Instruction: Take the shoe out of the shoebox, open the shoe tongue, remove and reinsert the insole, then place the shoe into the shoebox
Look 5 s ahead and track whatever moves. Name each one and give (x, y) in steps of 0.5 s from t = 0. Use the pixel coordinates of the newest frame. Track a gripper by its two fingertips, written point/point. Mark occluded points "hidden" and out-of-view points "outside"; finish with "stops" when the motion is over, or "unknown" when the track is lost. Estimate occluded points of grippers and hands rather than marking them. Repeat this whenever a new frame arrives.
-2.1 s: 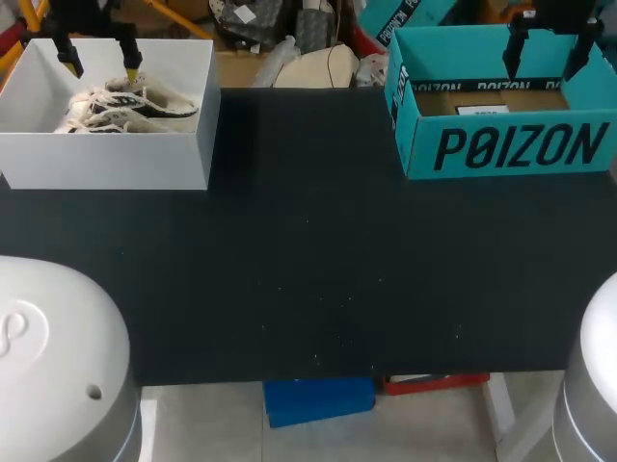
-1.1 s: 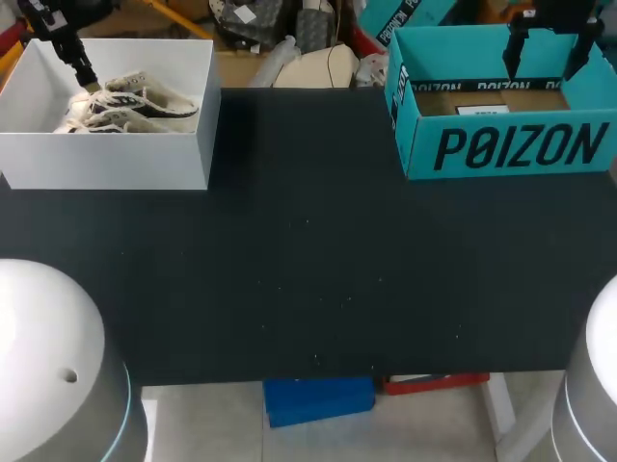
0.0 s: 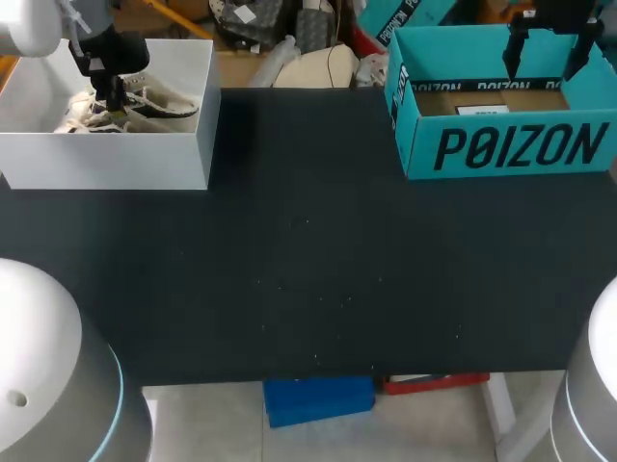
black and white canvas sneaker: (114, 141) (114, 141) (114, 142) (113, 113) (127, 70) (209, 91) (282, 171) (314, 222) (315, 242) stops
white insole with blue underside: hidden hidden hidden (116, 115) (130, 77) (213, 98) (286, 177) (317, 228) (318, 247) stops
robot's left gripper: (123, 105)/(122, 115) (137, 122)/(137, 126) (139, 131)/(138, 132) (132, 106)/(131, 107) (143, 51)/(143, 52) (230, 69)/(229, 70) (316, 166)/(316, 167) (340, 205)/(339, 206) (335, 229)/(335, 233) (352, 189)/(349, 218) (298, 161)/(296, 196)

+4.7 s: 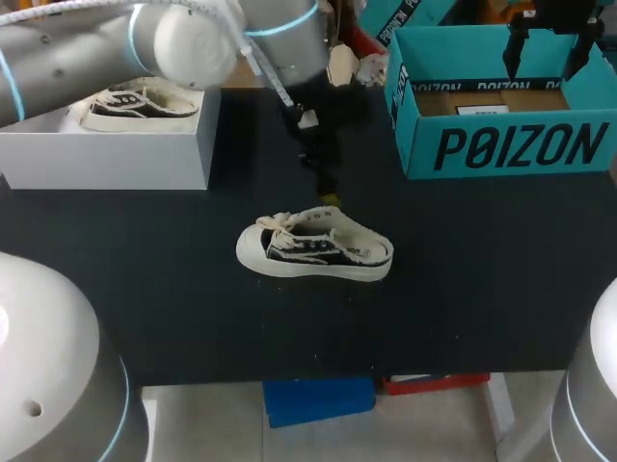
robot's left gripper: (337, 170)/(336, 202) (271, 168)/(269, 205) (242, 178)/(243, 217) stops
robot's right gripper: (512, 79)/(561, 79) (512, 79)/(561, 79) (512, 79)/(561, 79) (456, 74)/(501, 67) (387, 115)/(422, 89) (395, 119)/(422, 89) (372, 140)/(393, 107) (371, 168)/(370, 130) (381, 183)/(382, 144) (373, 225)/(373, 182) (364, 250)/(364, 208)

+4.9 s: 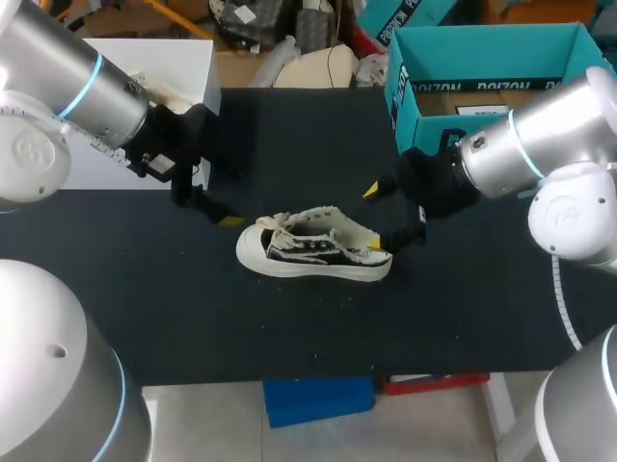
robot's left gripper: (240, 180)/(240, 219) (240, 180)/(240, 219) (240, 180)/(240, 219) (240, 180)/(240, 219) (240, 180)/(240, 219) (240, 180)/(240, 219) (241, 187)/(254, 223) (269, 201)/(285, 233) (266, 196)/(290, 223) (261, 205)/(303, 225) (263, 203)/(315, 212)
robot's right gripper: (365, 247)/(365, 205) (359, 261)/(360, 221) (361, 273)/(364, 235) (362, 275)/(365, 237) (360, 279)/(364, 242) stops

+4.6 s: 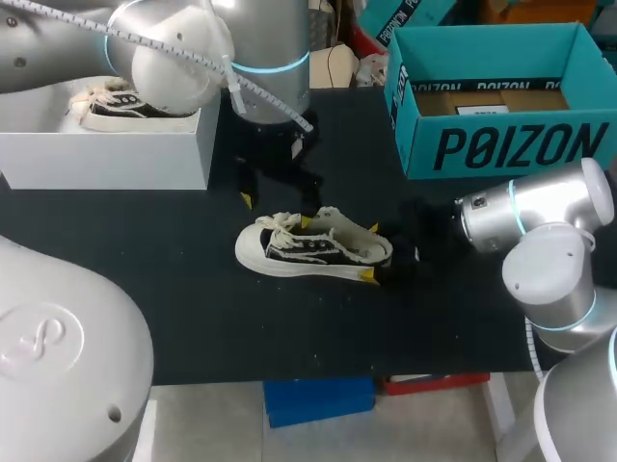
robot's left gripper: (259, 206)/(304, 224) (269, 200)/(320, 208) (292, 211)/(341, 219) (302, 225)/(349, 238) (296, 226)/(337, 242) (304, 232)/(313, 237) (312, 227)/(313, 227) (275, 221)/(277, 222) (231, 218)/(258, 226) (206, 224)/(251, 236) (225, 213)/(272, 224)

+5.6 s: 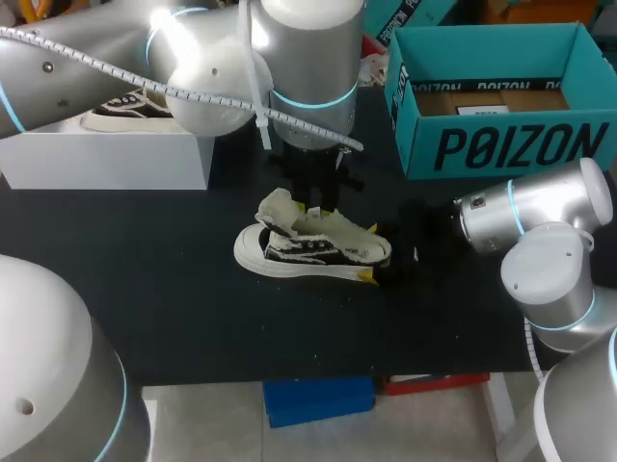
robot's left gripper: (310, 210)/(324, 214) (330, 217)/(330, 217) (324, 220)/(324, 220) (328, 222)/(328, 222) (330, 235)/(330, 235) (329, 257)/(329, 257) (329, 268)/(329, 268) (332, 263)/(333, 269) (331, 256)/(332, 269) (326, 252)/(328, 267) (324, 247)/(327, 264)

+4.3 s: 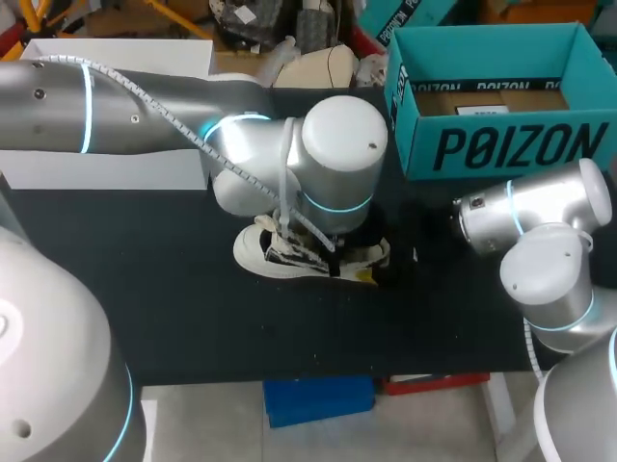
white insole with blue underside: (315, 251) (315, 250) (315, 250) (315, 249) (315, 248) (315, 247) (317, 244) (319, 239) (325, 237) (334, 239) (334, 239)
robot's left gripper: (327, 252)/(329, 268) (325, 248)/(327, 265) (324, 248)/(326, 261) (324, 244)/(325, 256) (320, 245)/(322, 256) (322, 251)/(322, 253) (324, 243)/(324, 245) (328, 231)/(328, 232) (339, 239)/(339, 240) (344, 228)/(348, 245) (359, 228)/(363, 244)

